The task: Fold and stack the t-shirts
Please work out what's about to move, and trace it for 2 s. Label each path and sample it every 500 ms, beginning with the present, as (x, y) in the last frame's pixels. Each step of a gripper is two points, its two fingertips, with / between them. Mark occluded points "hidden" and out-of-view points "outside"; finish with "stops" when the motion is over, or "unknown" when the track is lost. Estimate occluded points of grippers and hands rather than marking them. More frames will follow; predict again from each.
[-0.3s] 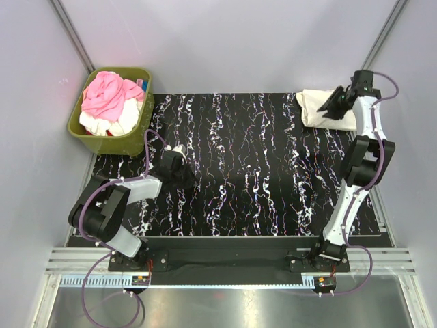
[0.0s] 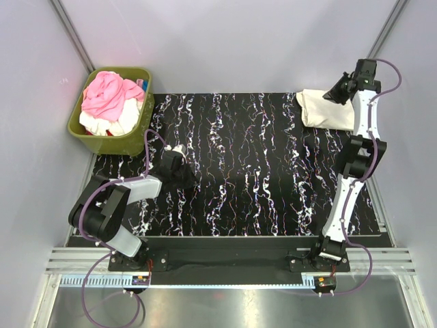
robot's left gripper: (198, 182)/(198, 182) (198, 182)/(198, 182) (198, 182)/(198, 182) (196, 183)/(196, 183) (151, 153)/(173, 148)
robot's right gripper: (324, 97)/(325, 98) (321, 119)/(321, 120) (319, 108)/(326, 116) (246, 112)/(260, 118) (246, 173)/(261, 179)

